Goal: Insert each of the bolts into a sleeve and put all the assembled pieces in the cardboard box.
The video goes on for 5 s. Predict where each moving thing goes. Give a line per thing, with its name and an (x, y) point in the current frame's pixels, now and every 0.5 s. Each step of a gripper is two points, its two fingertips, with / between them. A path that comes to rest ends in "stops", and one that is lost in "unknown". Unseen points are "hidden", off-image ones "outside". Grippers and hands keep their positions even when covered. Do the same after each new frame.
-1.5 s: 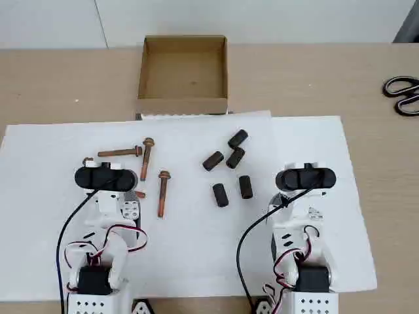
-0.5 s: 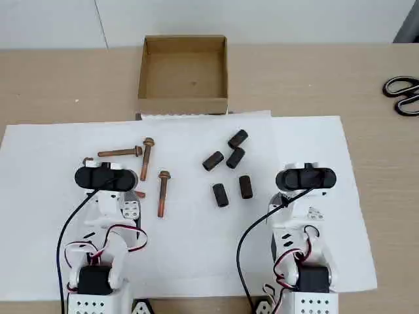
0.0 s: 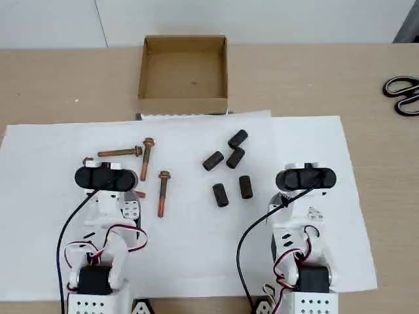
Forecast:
left gripper: (118, 182)/(124, 182) (118, 182)/(124, 182) (118, 182)/(124, 182) (118, 182)/(124, 182) (118, 182)/(124, 182) (119, 182)/(125, 182) (122, 181)/(128, 182) (115, 173)/(121, 174) (106, 166)/(114, 167) (102, 172)/(110, 173) (98, 178)/(106, 179)
right gripper: (284, 184)/(291, 184) (284, 184)/(291, 184) (284, 184)/(291, 184) (284, 184)/(291, 184) (284, 184)/(291, 184) (284, 184)/(291, 184) (285, 183)/(292, 183) (292, 175)/(299, 174) (297, 162)/(304, 161) (276, 168)/(285, 166) (256, 174)/(266, 172)

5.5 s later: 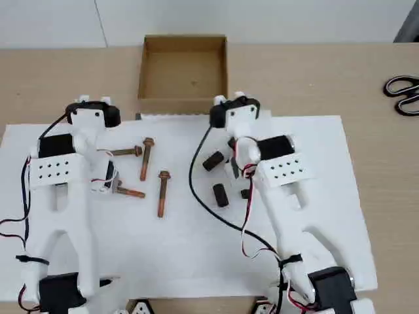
black cylindrical sleeve: (245, 187) (245, 187) (246, 187) (250, 186) (256, 183) (267, 179) (274, 181) stops
left gripper: (99, 178)/(107, 179) (99, 179)/(107, 180) (100, 179)/(107, 180) (99, 183)/(110, 185) (101, 196)/(119, 200) (119, 181)/(137, 186) (131, 177)/(145, 181) (147, 180)/(166, 184) (152, 182)/(170, 187) (153, 182)/(172, 187) (156, 182)/(170, 186)
right gripper: (238, 170)/(254, 166) (235, 179)/(253, 174) (236, 183)/(255, 178) (241, 186)/(257, 181) (248, 182)/(261, 179) (260, 178)/(273, 175) (266, 179)/(280, 177) stops

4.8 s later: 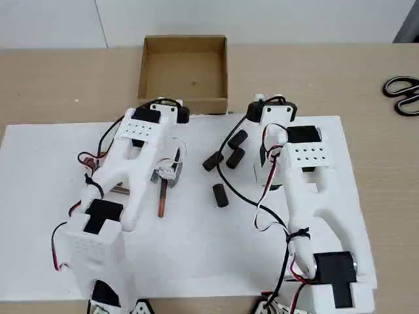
copper-colored flange bolt: (163, 194) (162, 191) (153, 171) (143, 145) (141, 134) (150, 145) (162, 161) (160, 158) (158, 158) (161, 161) (167, 166)
black cylindrical sleeve: (273, 179) (273, 179) (275, 182) hidden hidden hidden (206, 188) (194, 192) (191, 194) stops
left gripper: (154, 182)/(172, 187) (159, 182)/(169, 184) (151, 160)/(161, 163) (139, 129)/(150, 130) (133, 119)/(144, 118) (139, 133)/(151, 130) (148, 151)/(162, 146) (145, 153)/(160, 146) (141, 152)/(157, 144) (142, 154)/(158, 145) (148, 157)/(164, 148)
right gripper: (266, 177)/(279, 175) (266, 177)/(279, 175) (268, 179)/(282, 178) (277, 167)/(292, 166) (260, 163)/(275, 159) (227, 175)/(241, 168) (198, 190)/(211, 181) (187, 195)/(200, 185) (185, 198)/(197, 188) stops

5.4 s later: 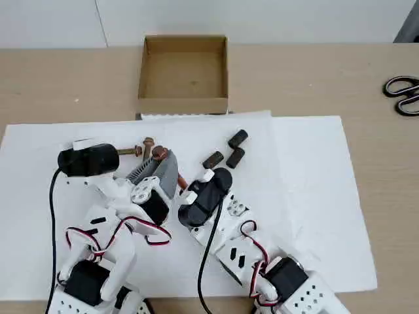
copper-colored flange bolt: (172, 169) (172, 170) (172, 171) (174, 174) (180, 180) (185, 185) (189, 190) (191, 194) (209, 168) (224, 130) (213, 84)
black cylindrical sleeve: (190, 195) (190, 195) (189, 194) (189, 193) (188, 190) (186, 187) (187, 188) (189, 191) (208, 165) (223, 128) (212, 82)
left gripper: (154, 159)/(170, 150) (154, 159)/(170, 151) (154, 160)/(170, 152) (156, 162)/(172, 155) (161, 168)/(176, 163) (166, 173)/(180, 170) (161, 167)/(177, 167) (150, 153)/(170, 157) (129, 164)/(142, 166) (110, 178)/(117, 178) (111, 179)/(118, 179)
right gripper: (184, 200)/(196, 190) (184, 200)/(195, 189) (183, 200)/(195, 189) (183, 198)/(195, 188) (182, 196)/(194, 185) (182, 193)/(193, 183) (182, 194)/(194, 183) (183, 196)/(195, 186) (201, 169)/(214, 161) (216, 130)/(230, 123) (204, 79)/(216, 73)

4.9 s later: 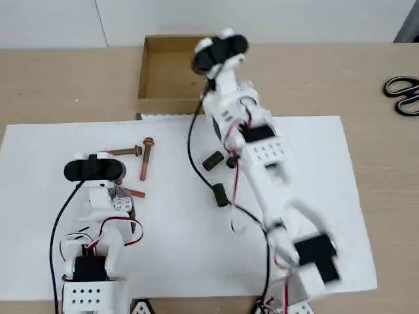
right gripper: (206, 83)/(218, 78) (199, 66)/(213, 58) (198, 69)/(219, 55) (202, 87)/(222, 74) (209, 111)/(229, 103) (225, 165)/(245, 159) (224, 183)/(243, 177) (216, 189)/(235, 183) (211, 194)/(230, 187) (210, 196)/(229, 188) (210, 197)/(227, 189)

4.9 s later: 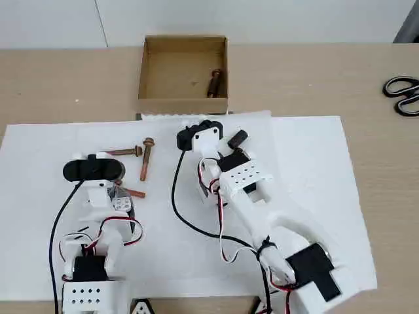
black cylindrical sleeve: (221, 195) (220, 196) (219, 196) hidden (268, 180) (276, 179) (294, 178) (298, 178) stops
left gripper: (111, 179)/(118, 179) (111, 179)/(118, 179) (111, 179)/(117, 179) (107, 176)/(114, 176) (99, 166)/(106, 166) (122, 147)/(134, 148) (139, 144)/(156, 147) (141, 147)/(158, 149) (141, 152)/(157, 152) (141, 155)/(156, 154) (144, 155)/(156, 156)
right gripper: (209, 197)/(228, 189) (211, 197)/(226, 190) (212, 194)/(225, 189) (216, 185)/(229, 180) (250, 179)/(263, 176) (269, 176)/(283, 175) (287, 175)/(301, 175) (292, 175)/(305, 176) stops

